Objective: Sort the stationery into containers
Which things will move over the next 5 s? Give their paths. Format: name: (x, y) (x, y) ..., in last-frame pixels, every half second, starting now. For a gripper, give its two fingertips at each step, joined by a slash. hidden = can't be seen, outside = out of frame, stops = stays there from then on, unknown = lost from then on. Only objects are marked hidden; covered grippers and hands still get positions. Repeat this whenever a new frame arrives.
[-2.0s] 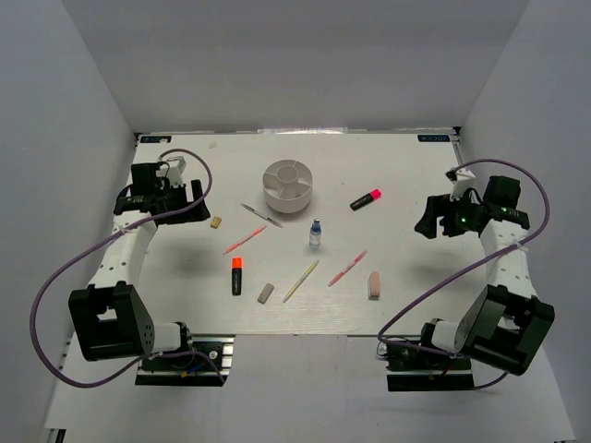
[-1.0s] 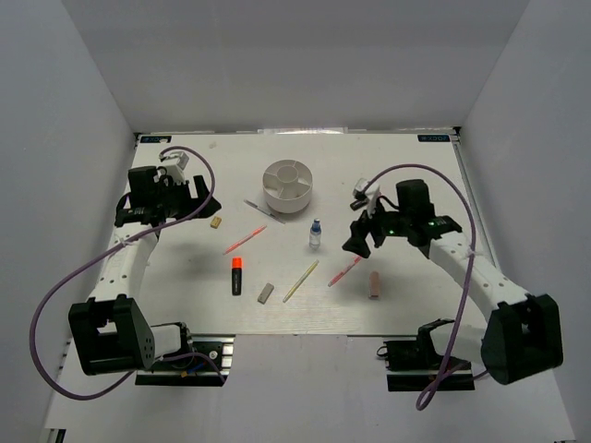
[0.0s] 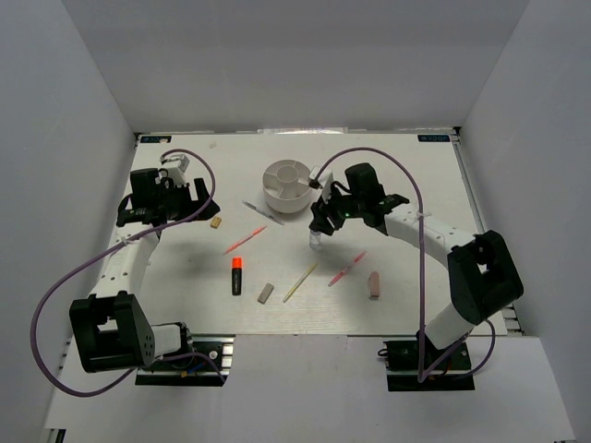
small spray bottle with blue cap: (315, 234) (315, 236) (293, 154) (286, 161) (287, 163) (288, 168) (291, 180) stops
thin orange pen: (245, 240) (245, 240) (245, 240) (245, 240) (245, 240) (245, 240) (245, 240) (245, 240) (245, 240) (245, 238) (259, 215)
robot's left gripper: (195, 209)/(218, 208) (194, 209)/(217, 208) (199, 209)/(222, 209) (198, 209)/(221, 209) (197, 209)/(220, 209) (197, 208)/(220, 209) (201, 213)/(221, 219) (226, 224)/(237, 232) (236, 232)/(246, 241) (243, 237)/(245, 239) (257, 217)/(258, 217)
robot's right gripper: (309, 226)/(315, 214) (308, 223)/(310, 220) (290, 140)/(293, 135) (280, 147)/(283, 143) (282, 148)/(285, 144) (283, 152)/(285, 148) (279, 158)/(289, 146) (305, 146)/(316, 136) (327, 177)/(338, 171) (328, 185)/(338, 180) (322, 188)/(330, 183)

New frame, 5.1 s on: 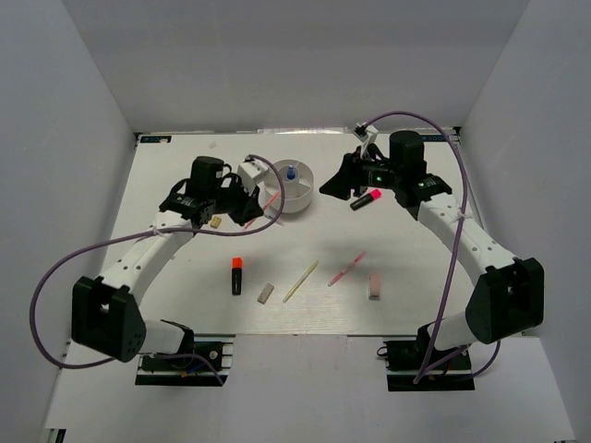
thin orange pen: (261, 210) (280, 200) (289, 189) (310, 163) (311, 168) (308, 177) (305, 183) (305, 183) (305, 183) hidden (305, 183)
thin yellow pen: (301, 281) (301, 281) (301, 281) (301, 281) (301, 281) (301, 281) hidden (306, 273) (309, 235) (316, 201) (314, 185)
robot's left gripper: (262, 211)/(262, 212) (281, 201)/(282, 201) (279, 197)/(283, 202) (252, 183)/(268, 193) (260, 214)/(272, 228) (281, 280)/(288, 296) (291, 285)/(294, 292) (292, 280)/(293, 282) (298, 246)/(299, 248) (310, 216)/(311, 217) (288, 199)/(314, 214)
robot's right gripper: (319, 189)/(327, 183) (291, 192)/(298, 187) (290, 180)/(290, 180) (321, 144)/(321, 144) (319, 151)/(320, 150) (315, 160)/(326, 157) (322, 150)/(334, 147) (337, 156)/(349, 154) (331, 179)/(342, 179) (320, 188)/(326, 189) (322, 177)/(322, 177)

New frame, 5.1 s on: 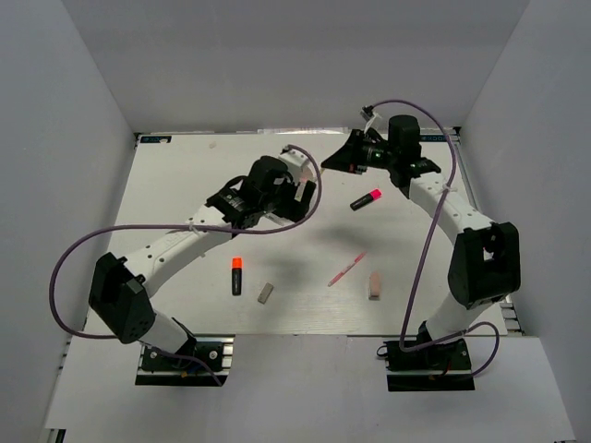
thin yellow pen: (313, 182) (312, 164) (312, 168) stops
thin pink pen: (347, 269) (347, 269) (347, 269) (347, 269) (347, 269) (348, 269) (334, 253) (317, 222) (322, 206) (321, 172) (314, 156)
robot's left gripper: (280, 194)/(307, 207) (238, 189)/(267, 195) (250, 205)/(275, 215) (299, 247)/(312, 263) (331, 265)/(339, 278) (333, 274)/(338, 283) (315, 274)/(315, 274) (312, 229)/(312, 229) (316, 219)/(316, 219) (265, 191)/(290, 201) (236, 188)/(256, 198)
robot's right gripper: (322, 164)/(323, 164) (325, 145)/(326, 145) (320, 149)/(322, 149) (327, 145)/(337, 144) (371, 144)/(381, 146) (381, 146)/(390, 149) (384, 154)/(392, 156) (349, 177)/(358, 180) (331, 185)/(334, 186) (332, 147)/(333, 147) (325, 135)/(325, 135)

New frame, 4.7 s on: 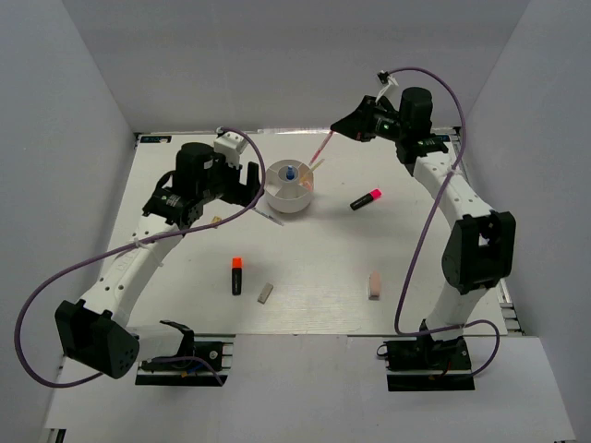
thin pink pen: (319, 150) (310, 161) stops
clear blue-grey pen: (262, 213) (262, 213) (262, 213) (262, 213) (263, 212) (264, 212) (265, 207) (265, 205) (264, 211) (264, 216) (270, 231)
robot's left gripper: (238, 180)/(264, 190) (233, 191)/(253, 201) (243, 181)/(253, 197) (251, 180)/(255, 199) (255, 196)/(255, 214) (254, 212)/(253, 226) (251, 202)/(253, 215) (251, 182)/(254, 197) (255, 194)/(255, 206) (255, 212)/(254, 219) (254, 227)/(254, 227)
robot's right gripper: (332, 127)/(332, 127) (318, 141)/(319, 141) (308, 145)/(318, 143) (310, 137)/(323, 135) (339, 116)/(351, 115) (346, 115)/(357, 116) (347, 125)/(358, 126) (350, 129)/(361, 131) (352, 129)/(363, 131) (353, 128)/(364, 130) (354, 137)/(364, 139)

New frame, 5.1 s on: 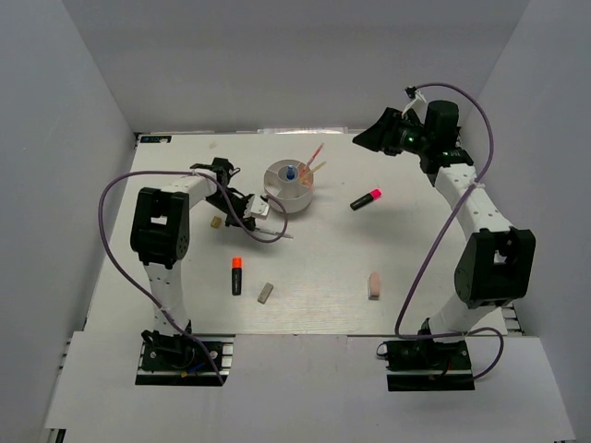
thin yellow pen: (311, 173) (311, 173) (311, 173) (311, 173) (311, 173) (311, 173) (311, 173) (311, 173) (311, 174) (307, 180) (301, 188)
thin pink pen: (311, 161) (311, 161) (311, 161) (311, 161) (311, 161) (311, 161) (311, 161) (310, 162) (310, 172) (306, 179) (302, 189)
clear blue-grey pen: (271, 233) (280, 226) (301, 188) (308, 187) (310, 177) (320, 149) (316, 156) (306, 161) (302, 165) (303, 170) (308, 176)
robot's left gripper: (254, 229)/(254, 229) (263, 230)/(263, 230) (286, 200)/(286, 200) (298, 199)/(298, 199) (289, 190)/(303, 204) (254, 168)/(279, 180) (250, 170)/(275, 182) (250, 173)/(275, 184) (250, 176)/(275, 187) (250, 177)/(275, 189) (241, 186)/(267, 194)
robot's right gripper: (354, 139)/(364, 141) (357, 155)/(369, 155) (335, 173)/(344, 170) (323, 170)/(326, 171) (323, 163)/(323, 163) (338, 126)/(339, 126) (330, 135)/(330, 135) (314, 143)/(315, 142) (307, 148)/(308, 148) (307, 154)/(308, 153) (305, 158)/(313, 152)

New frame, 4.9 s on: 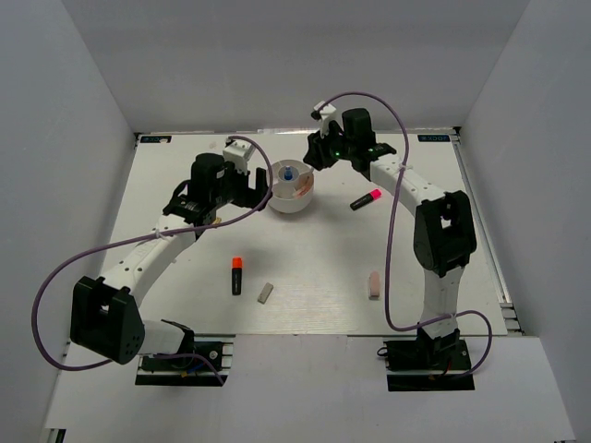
black highlighter with orange cap: (236, 276) (236, 276) (236, 276) (236, 276) (236, 276) (233, 271) (233, 229) (251, 145) (283, 124) (295, 131) (302, 141)
robot's left gripper: (245, 184)/(270, 192) (231, 193)/(258, 199) (218, 213)/(244, 218) (215, 251)/(241, 253) (225, 269)/(245, 269) (226, 266)/(234, 266) (230, 236)/(238, 235) (248, 121)/(256, 123) (285, 115)/(292, 118) (303, 121)/(310, 125) (306, 134)/(312, 138)
robot's right gripper: (304, 159)/(312, 153) (308, 149)/(310, 148) (331, 159)/(335, 157) (357, 186)/(367, 184) (362, 183)/(373, 182) (363, 183)/(373, 182) (360, 184)/(370, 183) (361, 184)/(370, 183) (368, 182)/(378, 181) (371, 180)/(381, 180) (372, 180)/(382, 179)

